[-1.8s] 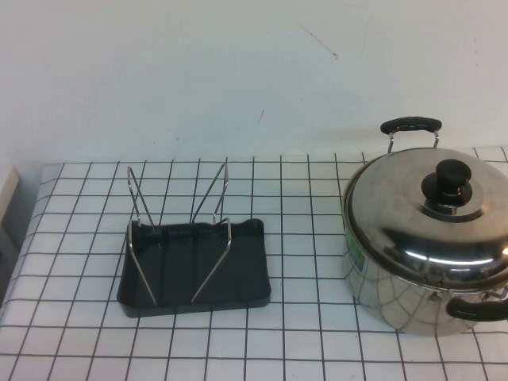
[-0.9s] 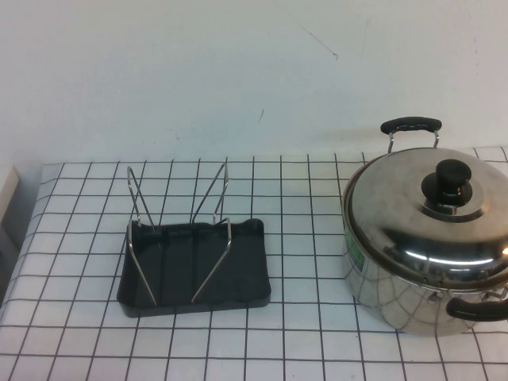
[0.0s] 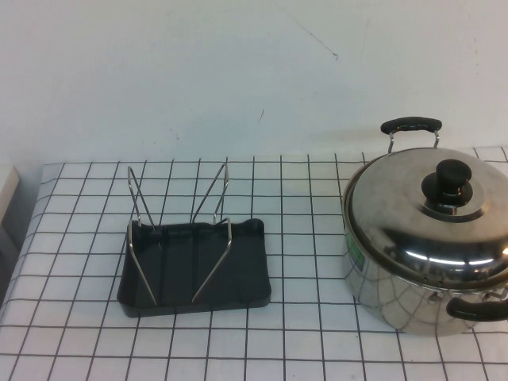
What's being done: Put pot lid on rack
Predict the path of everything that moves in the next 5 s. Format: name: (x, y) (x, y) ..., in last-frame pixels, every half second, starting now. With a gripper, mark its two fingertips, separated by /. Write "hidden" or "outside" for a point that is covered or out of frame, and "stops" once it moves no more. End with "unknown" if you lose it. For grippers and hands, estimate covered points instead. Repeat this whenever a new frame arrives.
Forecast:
steel pot lid with black knob: (439, 217) (439, 217) (439, 217) (439, 217) (439, 217) (439, 217) (439, 217) (439, 217) (439, 217) (444, 214) (425, 132)
robot's right gripper: outside outside outside outside (438, 201)/(459, 179) outside (486, 152)/(490, 149) (429, 190)/(473, 159) (417, 200)/(454, 179) (428, 190)/(460, 173) (448, 82)/(474, 57)

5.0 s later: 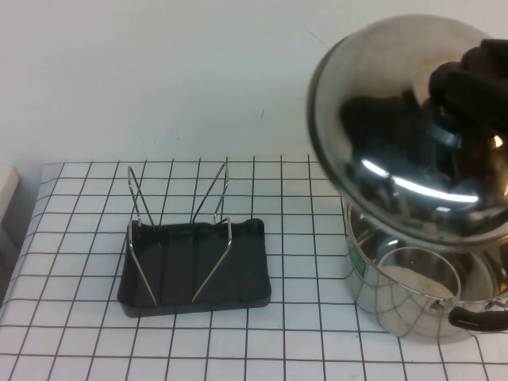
steel pot lid with black knob: (425, 132) (359, 241) (297, 275) (302, 260) (291, 255) (285, 238) (215, 264) (157, 237) (105, 195) (115, 173) (144, 163)
robot's left gripper: outside (36, 251)/(11, 238) (135, 253)/(132, 242) (128, 238)/(124, 227) (109, 217)/(99, 189) (119, 226)/(105, 198) (125, 234)/(107, 200) (116, 215)/(108, 203) (90, 184)/(88, 174) (163, 85)/(170, 73) (176, 115)/(185, 106)
robot's right gripper: (448, 82)/(474, 57) (392, 166)/(397, 127) (303, 229)/(313, 179) (263, 195)/(270, 145) (258, 188)/(265, 137) (256, 173)/(264, 122) (209, 211)/(215, 162) (180, 196)/(189, 153) (217, 153)/(233, 88) (431, 132)/(429, 118) (450, 182)/(449, 182)

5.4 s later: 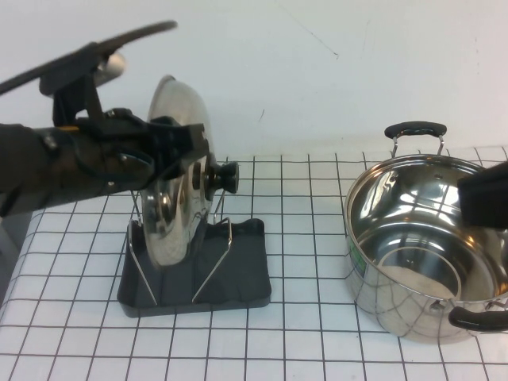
steel pot lid with black knob: (181, 172) (175, 189) (182, 206) (184, 206) (177, 208) stops
robot's left gripper: (223, 133)/(236, 128) (225, 152)/(237, 148) (233, 172)/(245, 169) (227, 179)/(257, 172) (220, 184)/(258, 181) (200, 167)/(241, 173) (117, 153)/(121, 155) outside outside outside outside
robot's right gripper: (452, 201)/(452, 200) (454, 210)/(454, 210) (454, 211)/(454, 210) (454, 211)/(454, 210) (455, 217)/(455, 216) (455, 218)/(455, 218) outside outside outside outside outside

